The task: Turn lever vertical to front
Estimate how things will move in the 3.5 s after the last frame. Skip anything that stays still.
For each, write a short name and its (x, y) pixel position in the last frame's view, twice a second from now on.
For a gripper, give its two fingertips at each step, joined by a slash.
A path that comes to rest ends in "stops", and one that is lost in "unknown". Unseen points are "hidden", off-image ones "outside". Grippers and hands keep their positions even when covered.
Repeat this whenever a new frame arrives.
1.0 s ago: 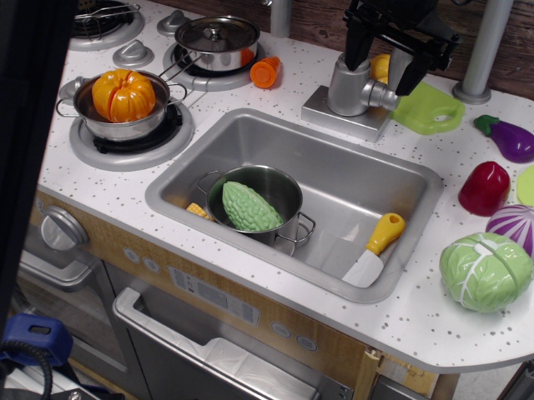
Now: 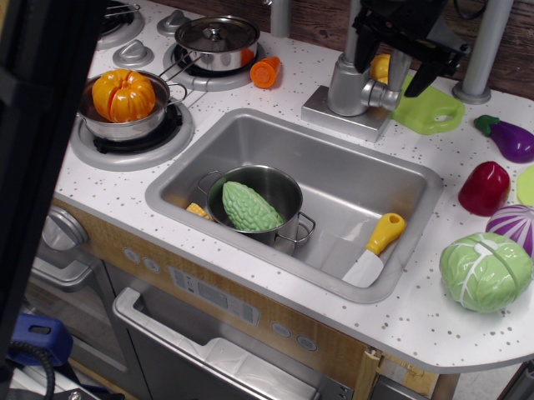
silver faucet lever: (396, 73) (396, 73) (396, 73) (396, 74) (393, 80) (383, 104) stops
black robot gripper: (360, 71)/(409, 96) (380, 50)/(430, 73) (381, 52)/(430, 74) (385, 54)/(420, 69) (382, 61)/(410, 72) (377, 102)/(396, 110) (388, 126)/(398, 130) (377, 97)/(409, 109)

